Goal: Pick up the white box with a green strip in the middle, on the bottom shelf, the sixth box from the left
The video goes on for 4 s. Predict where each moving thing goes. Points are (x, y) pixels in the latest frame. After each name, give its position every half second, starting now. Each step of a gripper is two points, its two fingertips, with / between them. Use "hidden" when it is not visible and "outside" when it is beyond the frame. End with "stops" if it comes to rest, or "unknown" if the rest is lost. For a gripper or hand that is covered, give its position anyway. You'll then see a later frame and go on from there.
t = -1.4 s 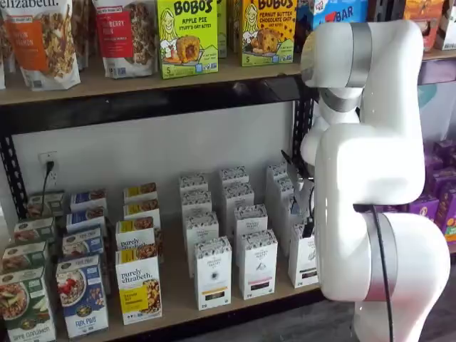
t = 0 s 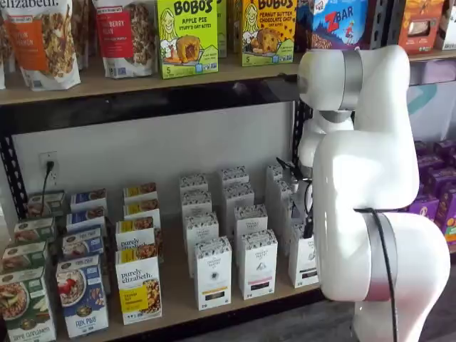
robot gripper: (309, 238)/(301, 217) (310, 244)/(302, 223) (310, 248)/(302, 228) (309, 251)/(303, 234) (308, 250)/(304, 238) (308, 250)/(304, 238) (310, 253)/(306, 241) stops

